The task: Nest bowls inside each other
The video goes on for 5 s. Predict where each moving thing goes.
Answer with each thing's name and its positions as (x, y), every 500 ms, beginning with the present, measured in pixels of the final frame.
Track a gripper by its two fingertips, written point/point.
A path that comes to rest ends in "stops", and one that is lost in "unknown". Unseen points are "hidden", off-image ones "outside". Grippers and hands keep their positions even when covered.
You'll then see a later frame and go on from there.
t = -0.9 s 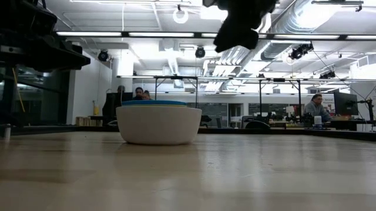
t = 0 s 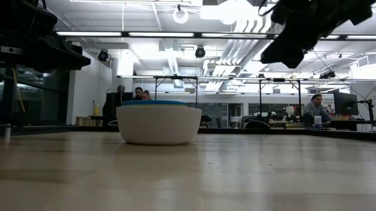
robot's right gripper: (261, 56)/(259, 61) (283, 69)/(280, 74) (293, 67)/(288, 73) (301, 63)/(295, 70) (312, 67)/(304, 74) (303, 78)/(297, 83) (304, 75)/(298, 80) (304, 72)/(298, 78) stops

